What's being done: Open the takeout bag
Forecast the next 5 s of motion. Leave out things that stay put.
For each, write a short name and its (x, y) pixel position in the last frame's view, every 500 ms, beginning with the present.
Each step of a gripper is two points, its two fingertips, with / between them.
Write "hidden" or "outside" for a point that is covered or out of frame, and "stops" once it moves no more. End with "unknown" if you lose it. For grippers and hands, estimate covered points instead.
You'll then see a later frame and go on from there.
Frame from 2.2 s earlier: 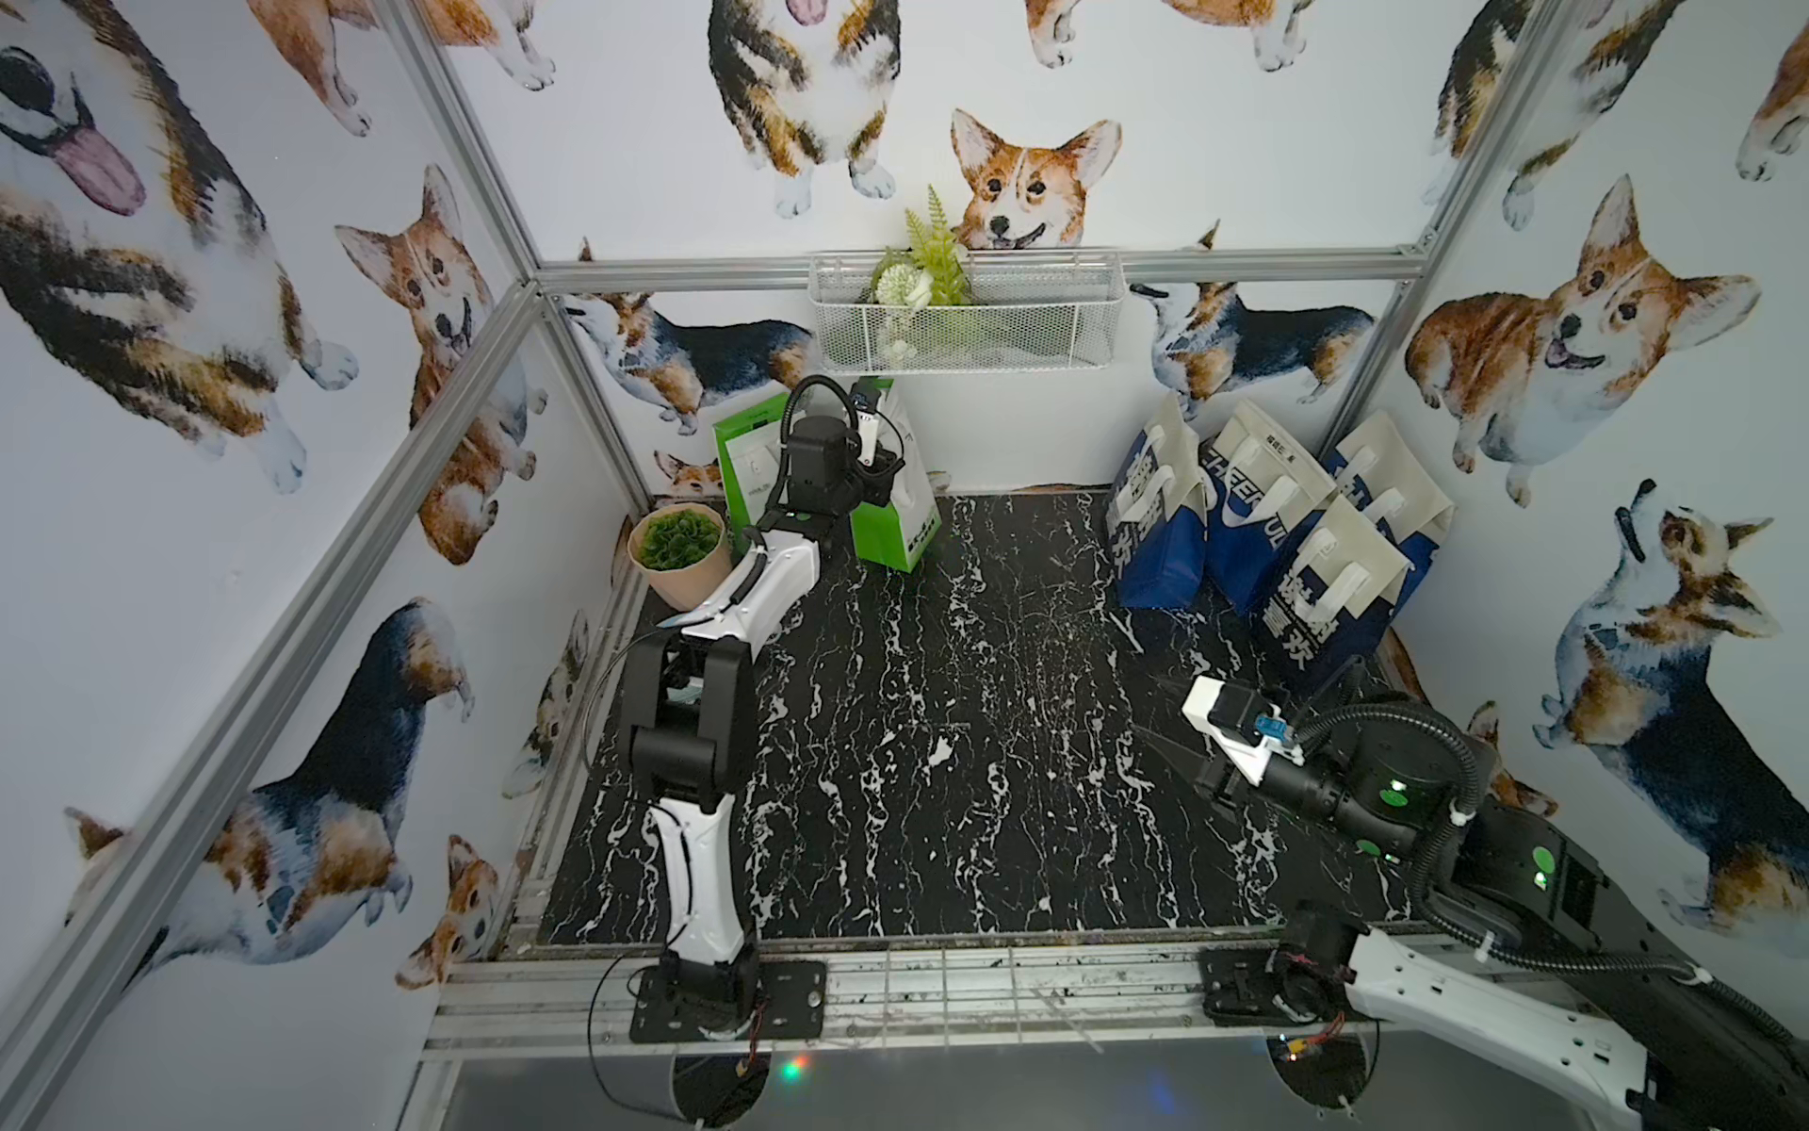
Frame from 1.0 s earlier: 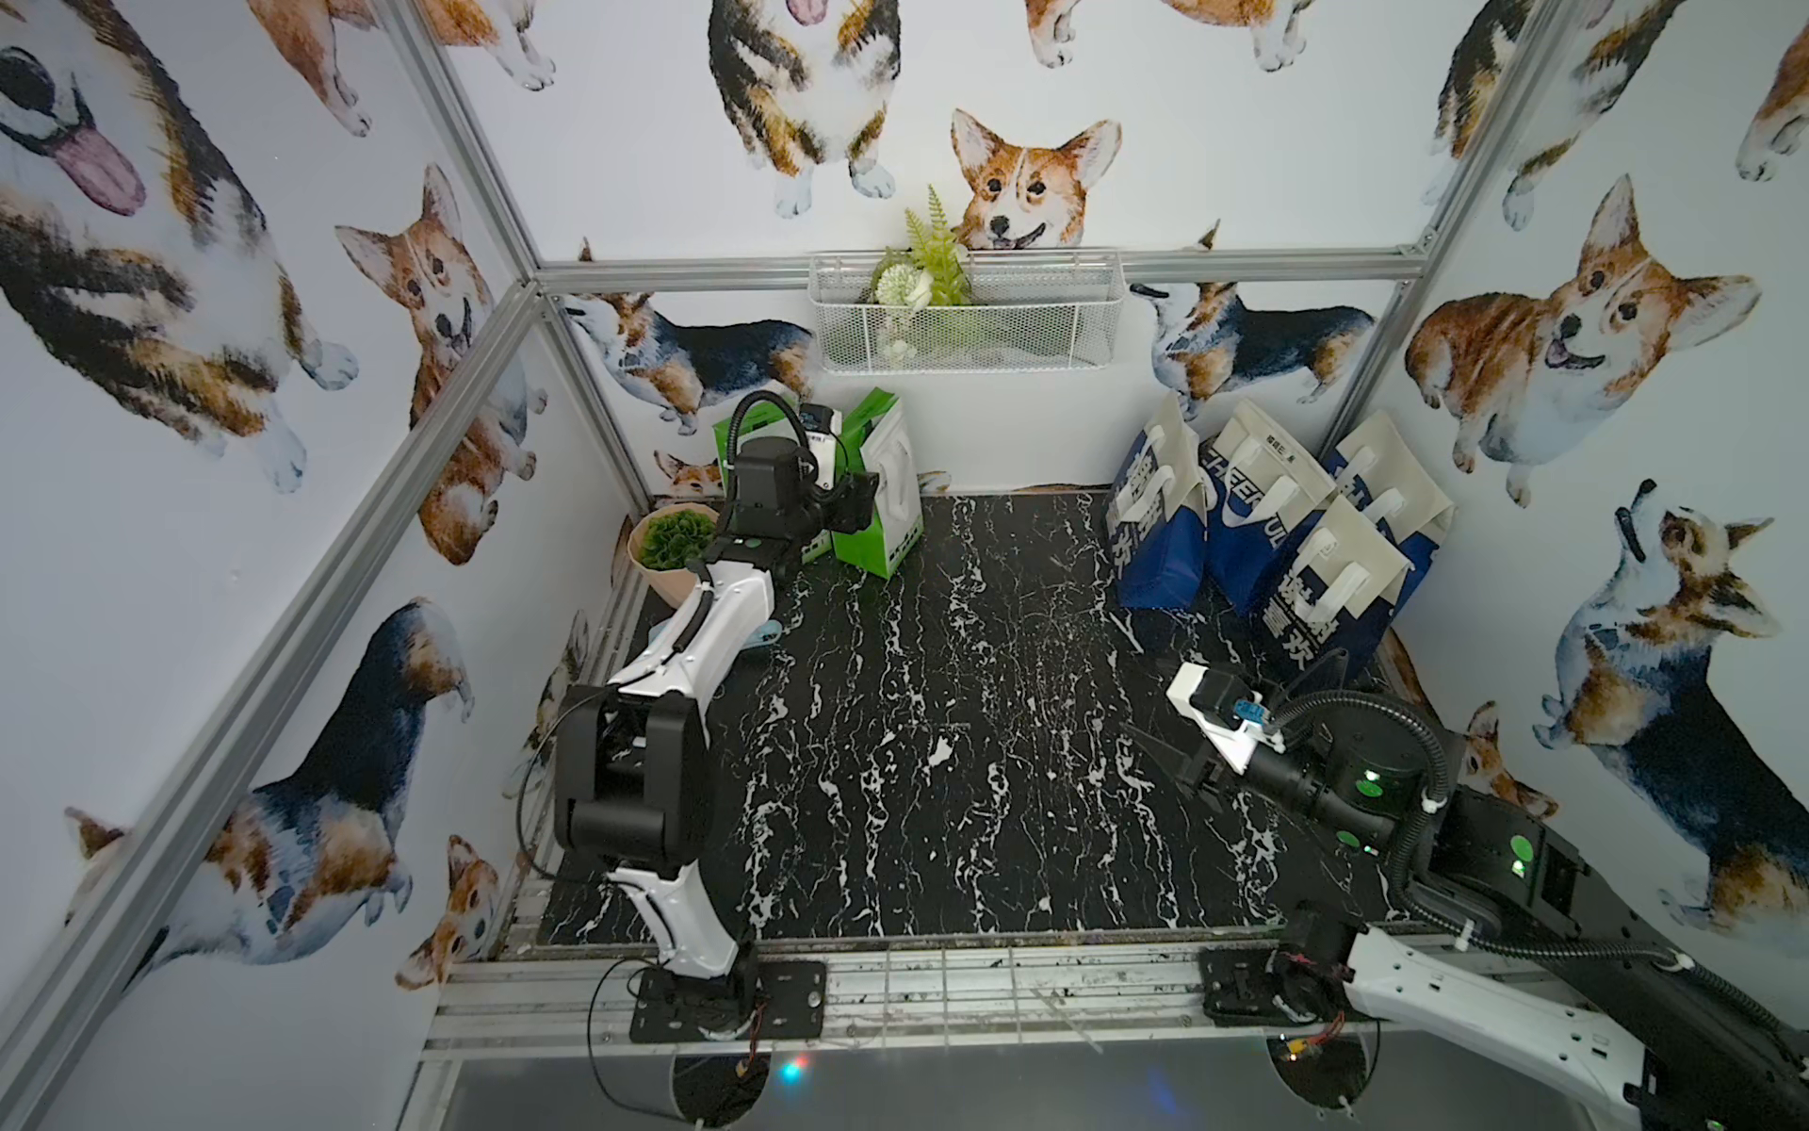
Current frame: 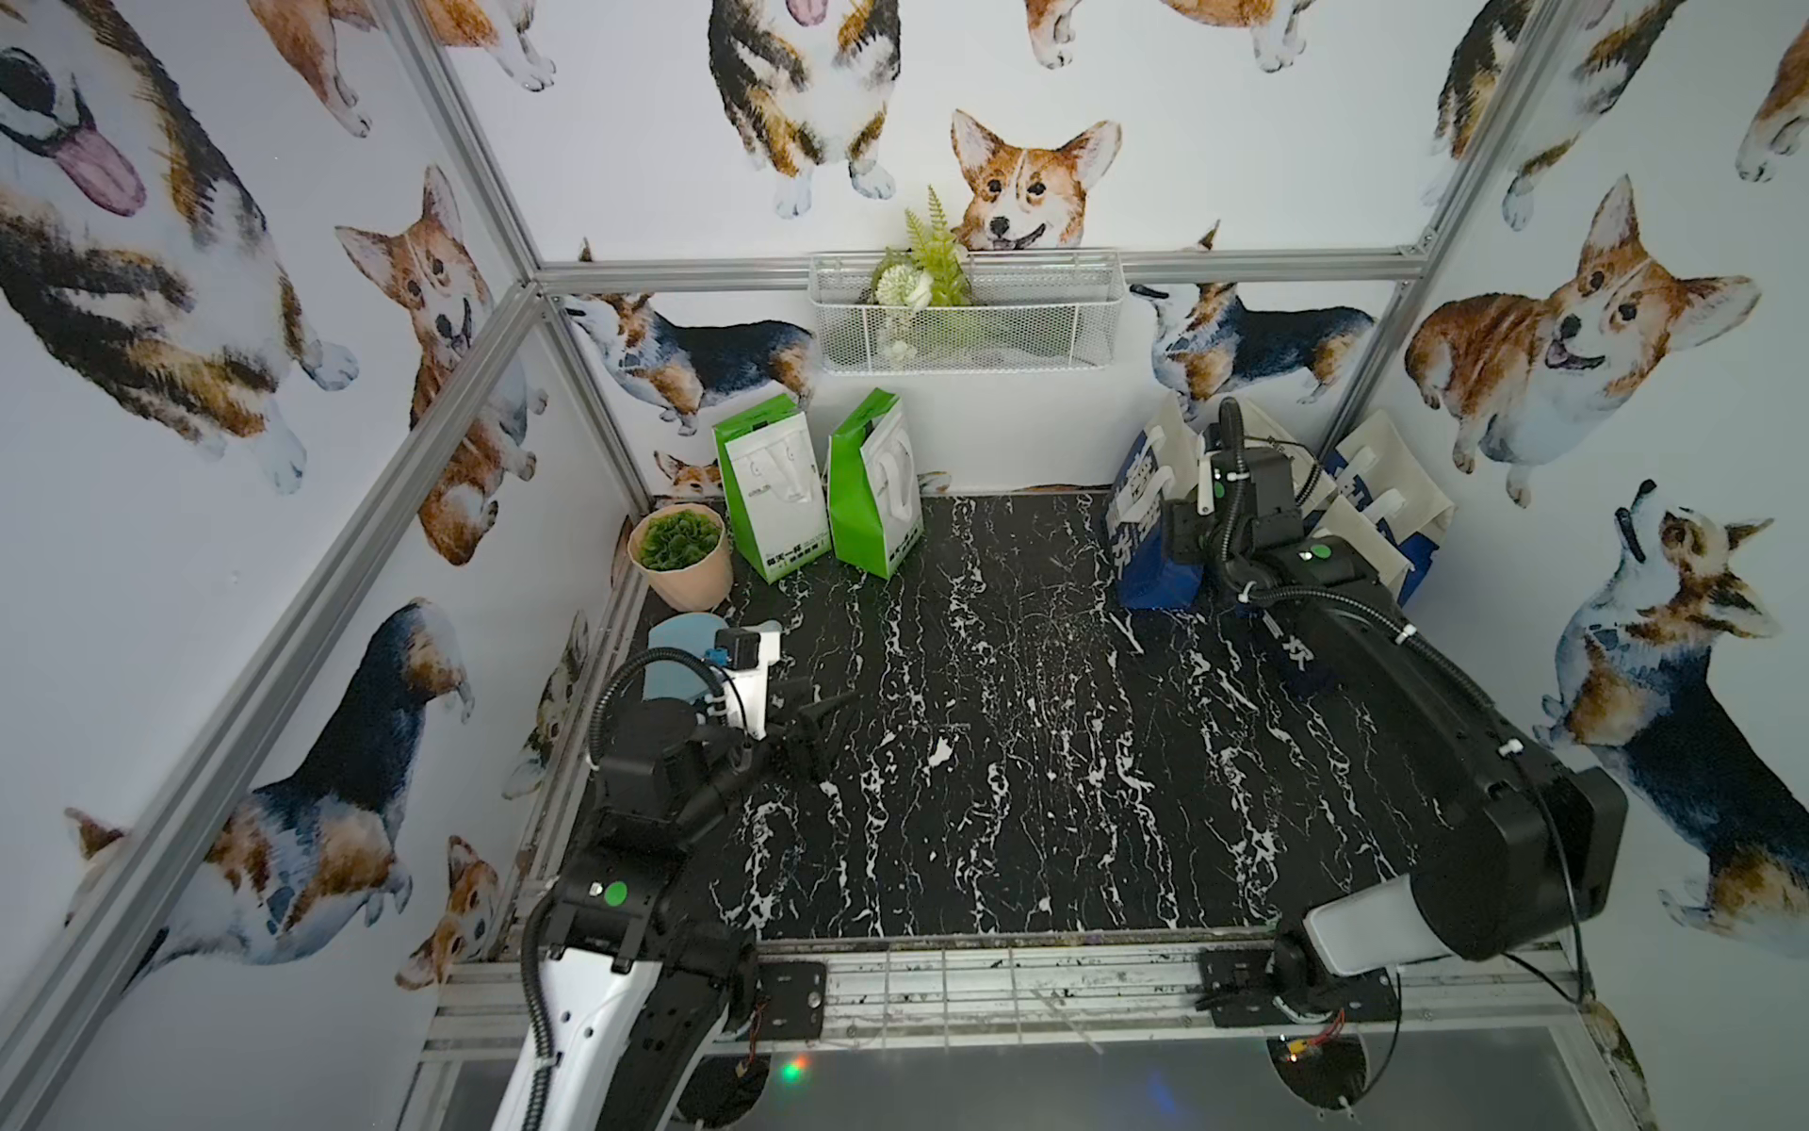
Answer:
blue and beige takeout bag: (1159, 512) (1157, 512) (1156, 515) (1153, 520) (1126, 563) (1099, 605) (1071, 647) (1073, 646) (1074, 645) (1068, 628) (1055, 641)
left gripper: (859, 701)/(828, 679) (856, 713)/(823, 693) (854, 721)/(820, 704) (854, 721)/(820, 704) (874, 717)/(841, 700) (895, 713)/(863, 697) (916, 710)/(885, 693) (1048, 699)/(1016, 683) (1181, 688)/(1147, 674) (1159, 650)/(1121, 638) (1096, 666)/(1059, 644)
right gripper: (1159, 509)/(1179, 498) (1165, 483)/(1185, 472) (1165, 469)/(1184, 458) (1162, 484)/(1170, 478) (1137, 527)/(1146, 518) (1113, 570)/(1121, 559) (1088, 614)/(1097, 599) (1148, 625)/(1161, 604) (1209, 635)/(1225, 608) (1201, 650)/(1219, 621) (1200, 662)/(1220, 632)

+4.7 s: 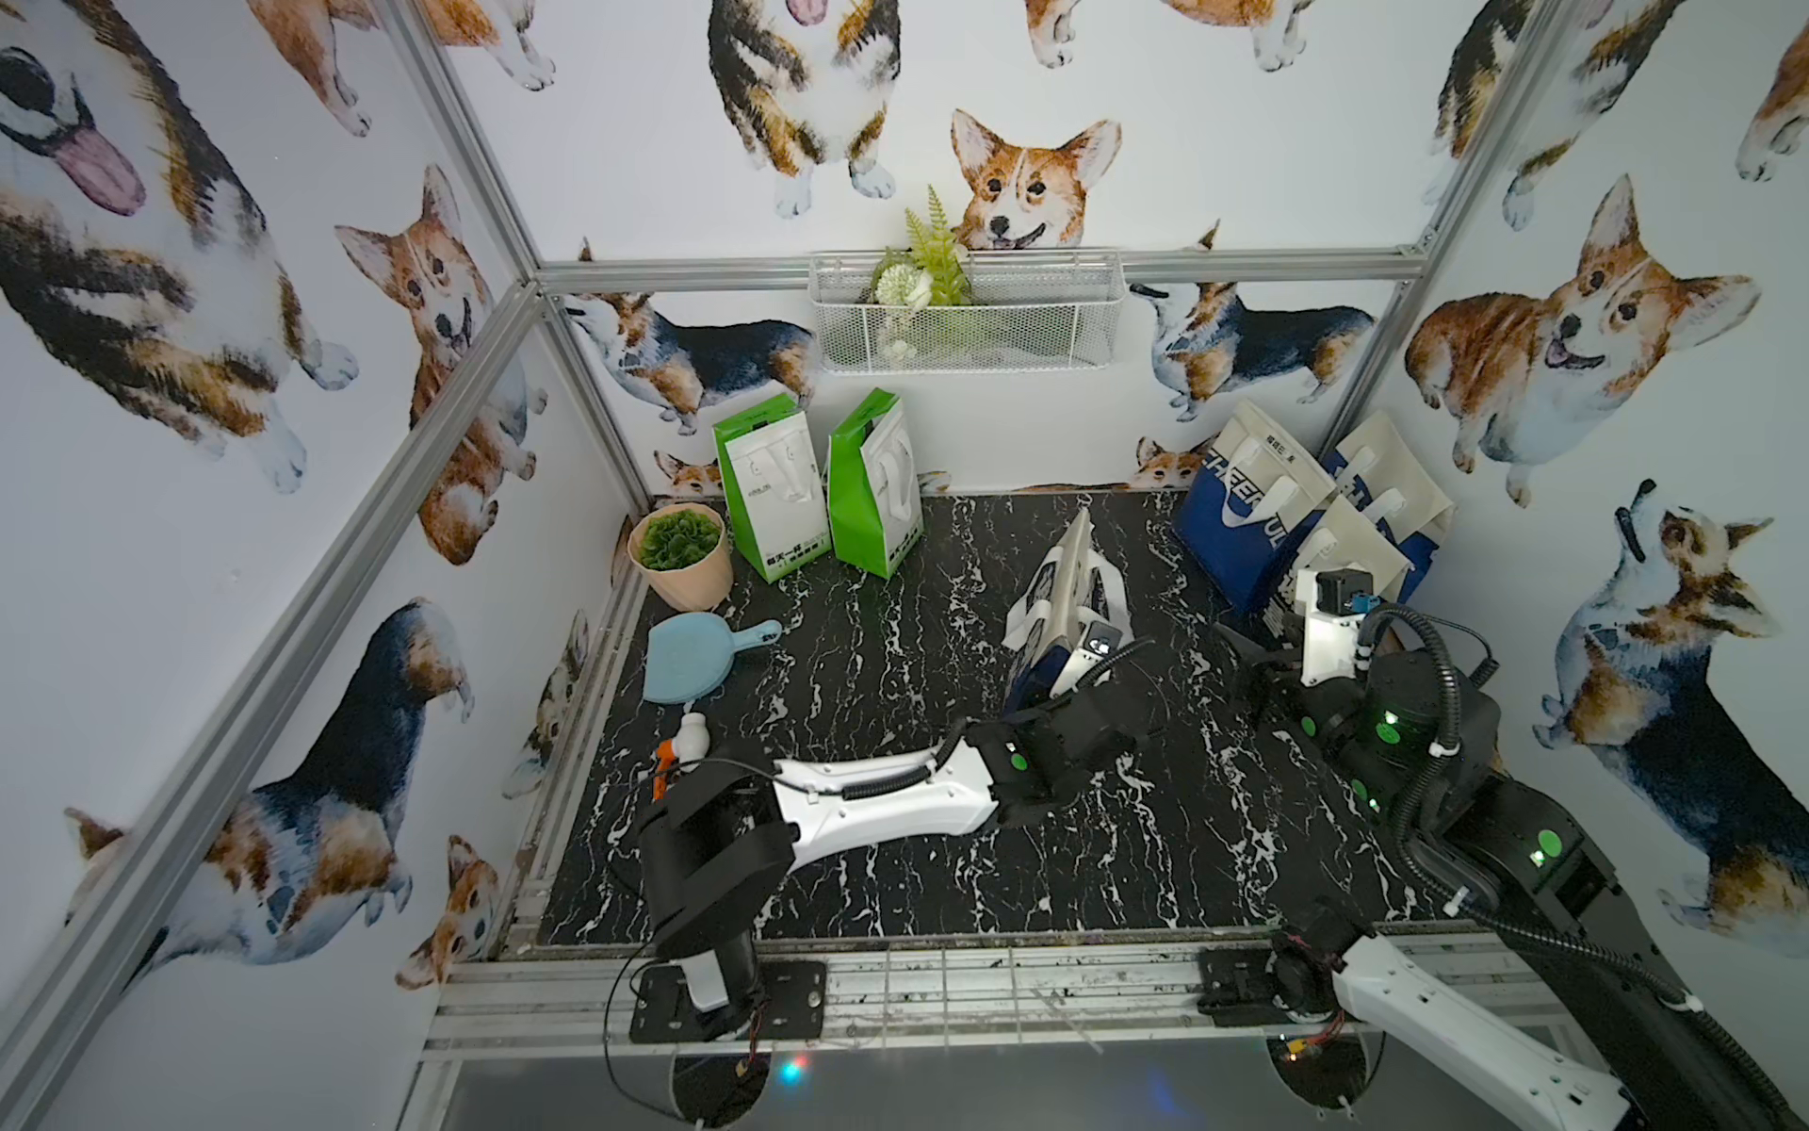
blue and beige takeout bag: (1066, 622) (1049, 653) (1052, 707) (1056, 713) (1063, 713) (1054, 710) (1052, 710) (1046, 706) stops
left gripper: (1145, 642)/(1105, 631) (1063, 681)/(1029, 653) (1029, 732)/(1003, 701) (1033, 771)/(1001, 729) (1032, 775)/(1003, 738) (1018, 749)/(998, 727) (1009, 744)/(998, 732) stops
right gripper: (1198, 653)/(1218, 625) (1201, 667)/(1221, 636) (1153, 687)/(1190, 645) (1139, 687)/(1180, 639) (1136, 687)/(1179, 636) (1139, 696)/(1181, 647) (1085, 761)/(1108, 687) (1039, 734)/(1058, 676) (998, 707)/(1006, 653) (978, 687)/(995, 636) (972, 667)/(981, 645)

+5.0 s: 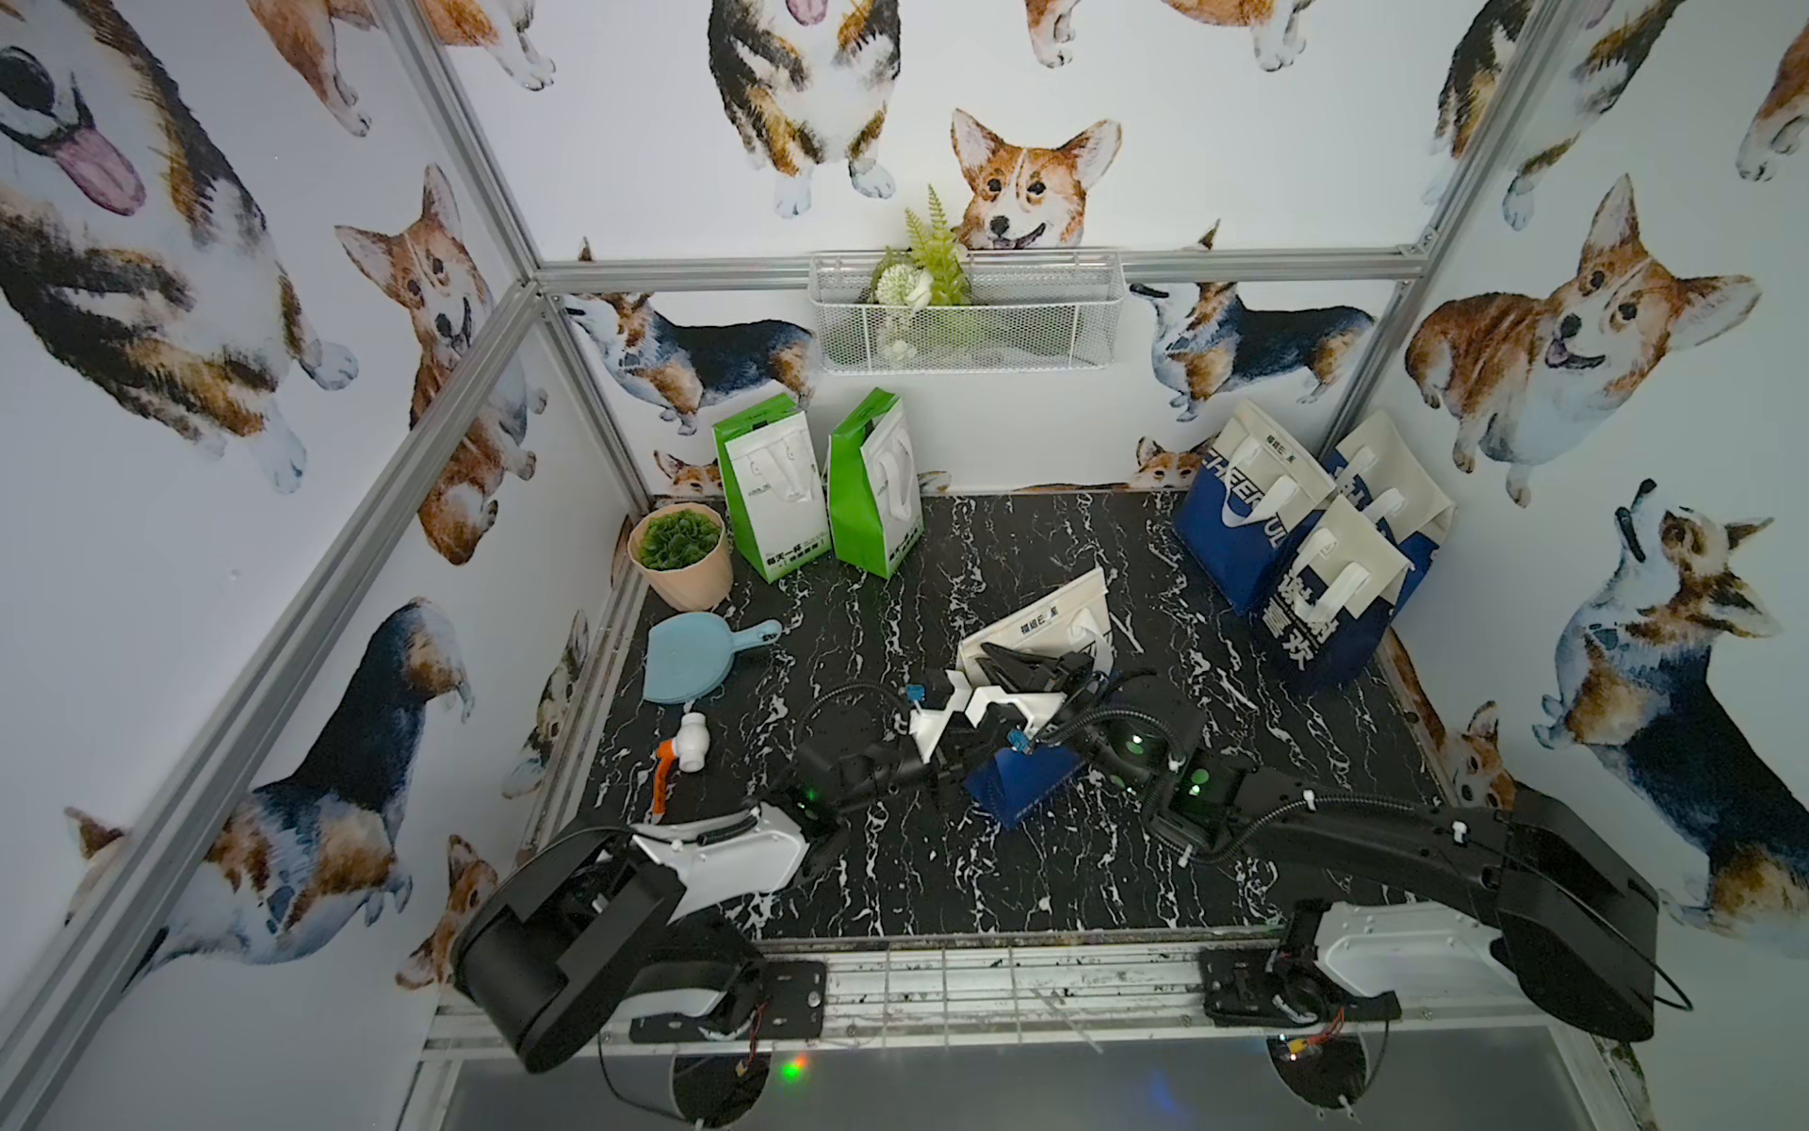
right gripper: (972, 667)/(981, 645) (975, 661)/(982, 646) (1015, 651)/(1040, 619) (1021, 661)/(1046, 621) (1002, 684)/(1018, 644) (992, 689)/(1003, 651) (989, 680)/(997, 655) (989, 674)/(995, 657) (996, 653)/(1002, 633) (1005, 654)/(1015, 630) (1004, 692)/(1013, 669)

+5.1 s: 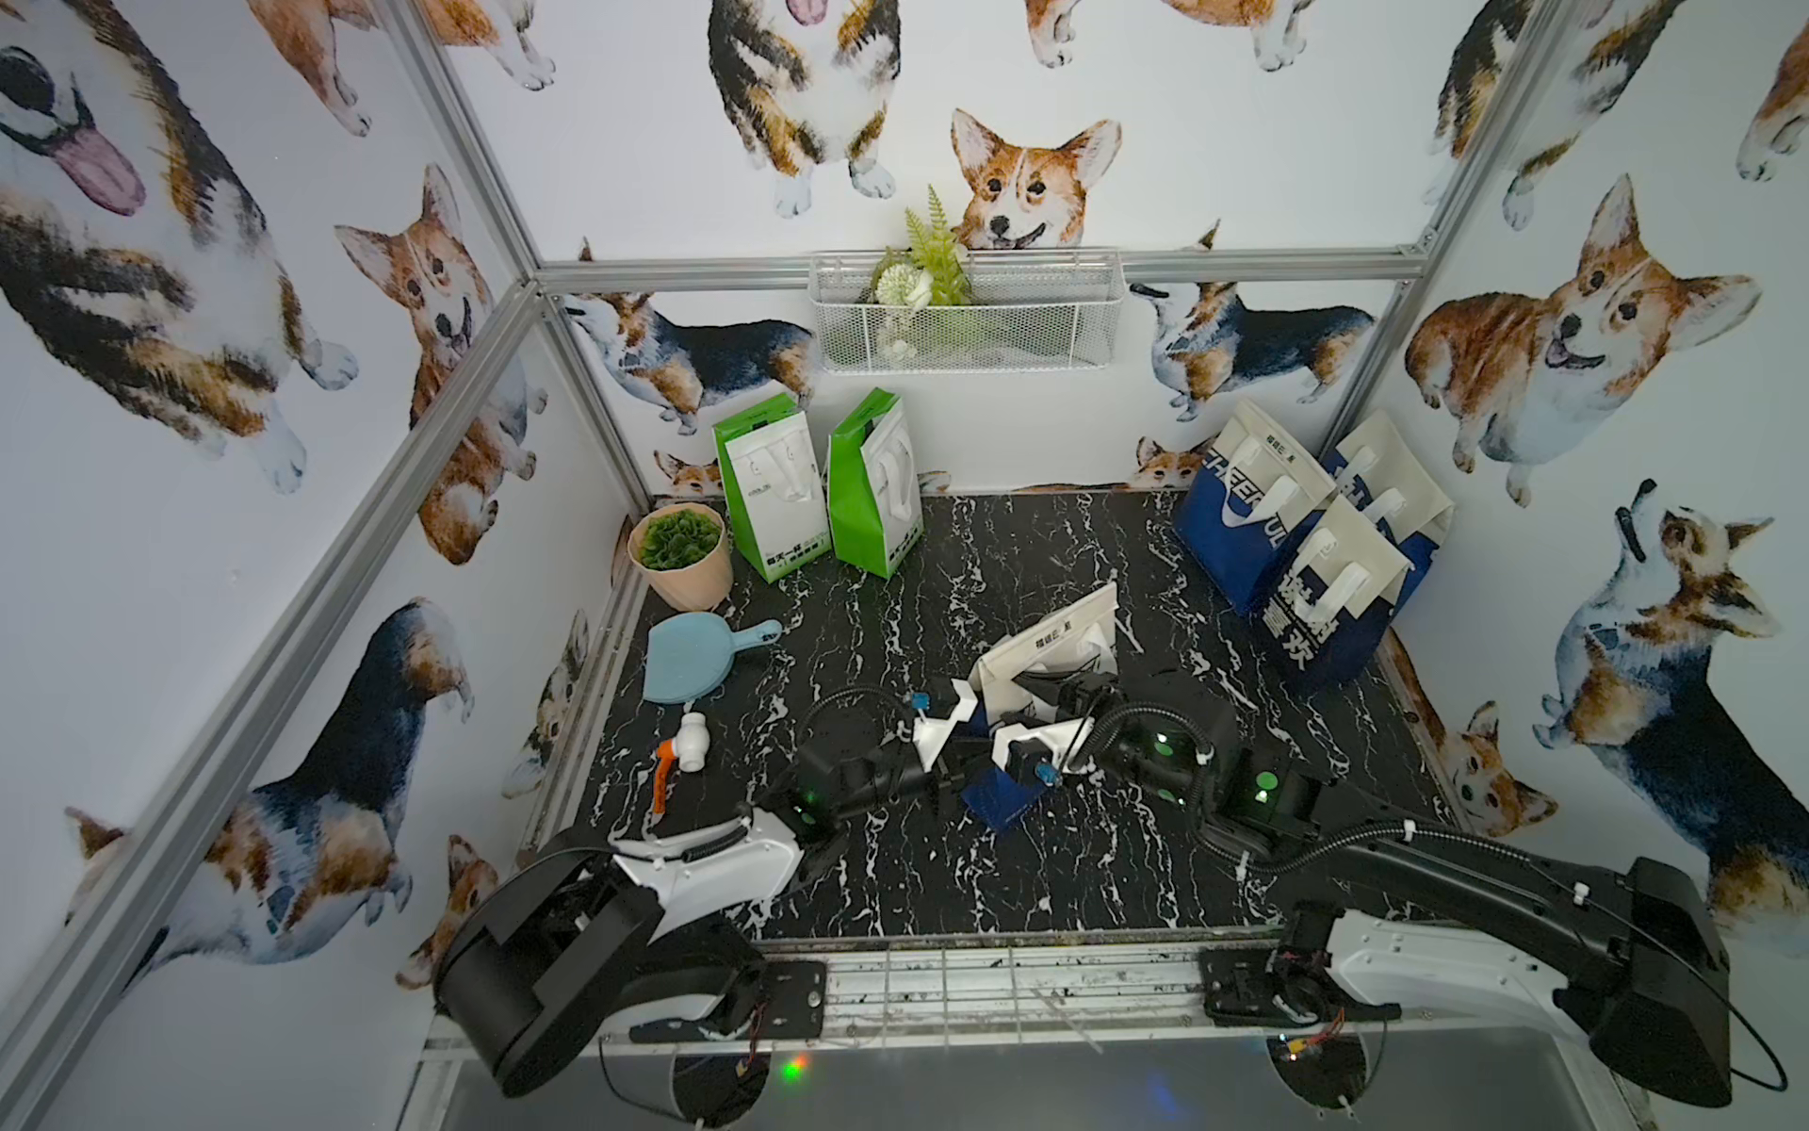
right gripper: (1003, 698)/(1012, 676) (995, 687)/(1006, 647) (998, 673)/(1009, 631) (999, 658)/(1004, 644) (1011, 640)/(1017, 629) (1010, 644)/(1016, 632) (1009, 645)/(1015, 634) (1009, 635)/(1017, 623) (1008, 640)/(1017, 628) (1016, 633)/(1029, 614) (1026, 653)/(1035, 633)

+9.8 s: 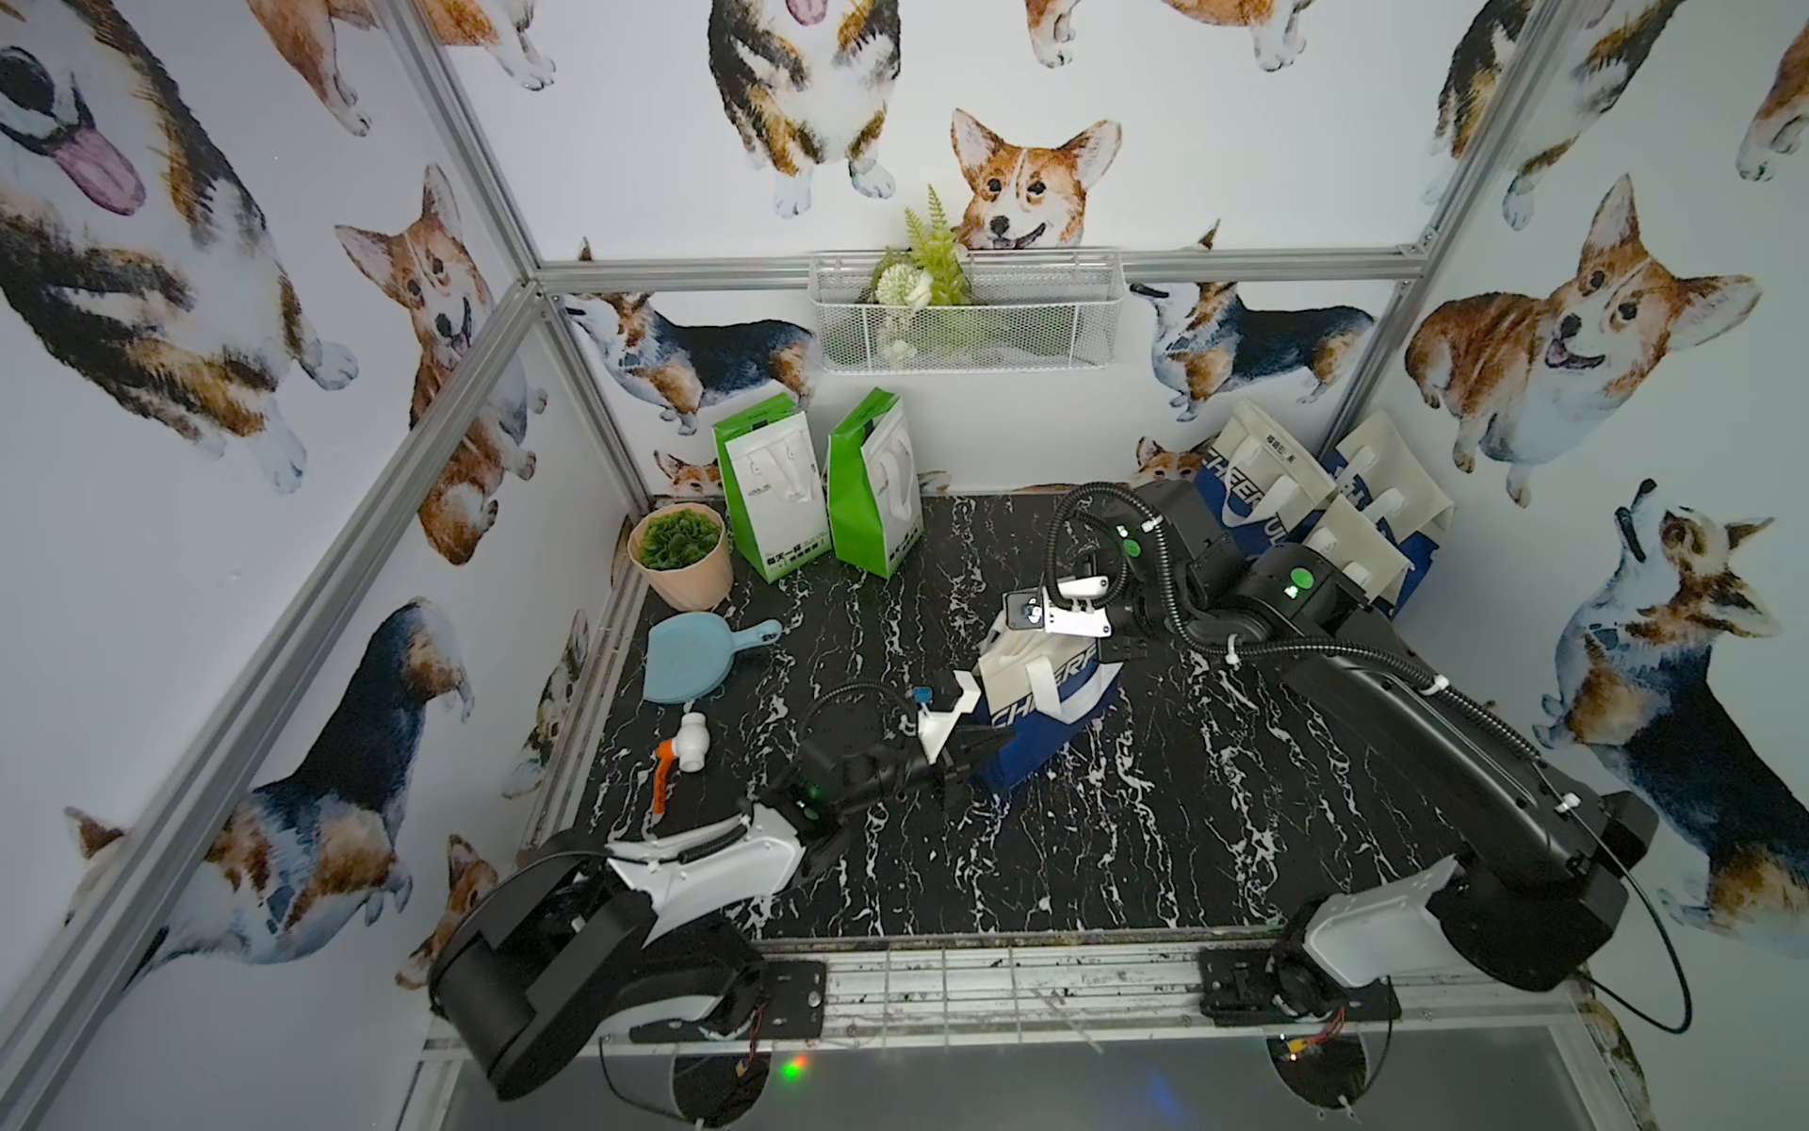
blue and beige takeout bag: (1046, 687) (1049, 681) (1051, 686) (1052, 681) (1060, 685) (1065, 687) (1069, 688) (1073, 692) (1062, 687) (1056, 660) (1066, 605)
left gripper: (1015, 732)/(1009, 724) (1015, 732)/(1009, 724) (1013, 732)/(1007, 724) (1010, 730)/(1004, 722) (1009, 729)/(1003, 721) (1010, 728)/(1005, 720) (1012, 727)/(1006, 719) (1012, 729)/(1006, 721) (1006, 720)/(1000, 712) (1005, 685)/(999, 677) (1015, 616)/(1009, 608)
right gripper: (1046, 625)/(1052, 611) (1046, 622)/(1052, 608) (1046, 627)/(1052, 612) (1050, 624)/(1056, 611) (1054, 626)/(1059, 615) (1056, 630)/(1061, 619) (1058, 633)/(1063, 622) (1059, 631)/(1065, 620) (1071, 626)/(1078, 610) (1115, 641)/(1133, 613) (1204, 690)/(1244, 639)

